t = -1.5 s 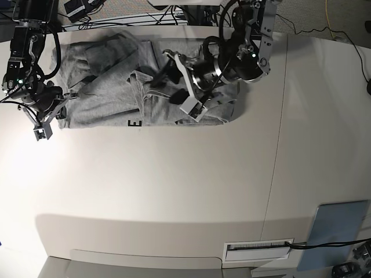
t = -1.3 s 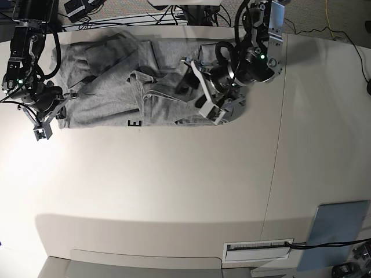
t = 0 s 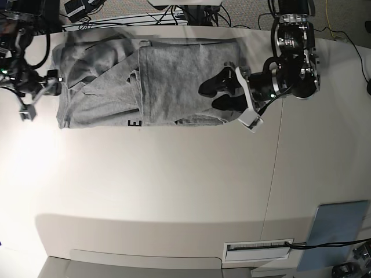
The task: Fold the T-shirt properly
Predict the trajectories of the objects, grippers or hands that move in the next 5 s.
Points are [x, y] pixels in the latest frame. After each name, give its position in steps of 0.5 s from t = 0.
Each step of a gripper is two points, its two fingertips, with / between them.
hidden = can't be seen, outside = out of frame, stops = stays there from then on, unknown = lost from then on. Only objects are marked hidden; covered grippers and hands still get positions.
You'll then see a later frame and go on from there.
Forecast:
grey T-shirt with black lettering: [147, 82] [147, 82] [148, 82] [146, 83] [131, 91] [142, 93] [161, 95] [179, 96] stops
robot's left gripper: [213, 107]/[202, 95] [215, 103]/[204, 92] [217, 104]/[205, 92] [219, 102]/[207, 91] [229, 100]/[215, 91] [205, 89]/[191, 80] [205, 89]/[191, 80] [215, 89]/[202, 80] [247, 106]/[233, 97] [250, 108]/[236, 100] [212, 94]/[205, 88]
robot's right gripper: [63, 86]/[47, 87] [76, 87]/[66, 85] [97, 90]/[89, 87] [93, 89]/[91, 89] [70, 106]/[68, 107] [152, 113]/[149, 114] [189, 99]/[186, 101] [215, 84]/[206, 93] [147, 117]/[136, 122] [204, 55]/[198, 65] [150, 120]/[139, 129]

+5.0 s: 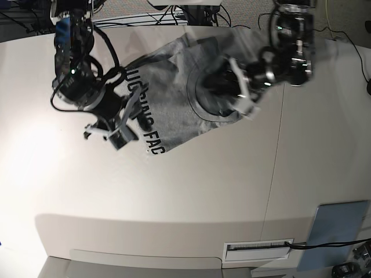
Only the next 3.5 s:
grey T-shirt with black lettering: [179, 96] [176, 99] [173, 99] [181, 112] [186, 119] stops
robot's left gripper: [212, 94]/[205, 88] [162, 43]/[159, 38] [169, 55]/[166, 51] [222, 107]/[218, 105] [231, 126]/[226, 124] [256, 70]/[253, 68] outside outside
robot's right gripper: [150, 120]/[139, 129] [145, 158]/[138, 161] [155, 143]/[148, 146] [135, 99]/[130, 103] [131, 86]/[125, 91] [54, 38]/[47, 39] outside outside

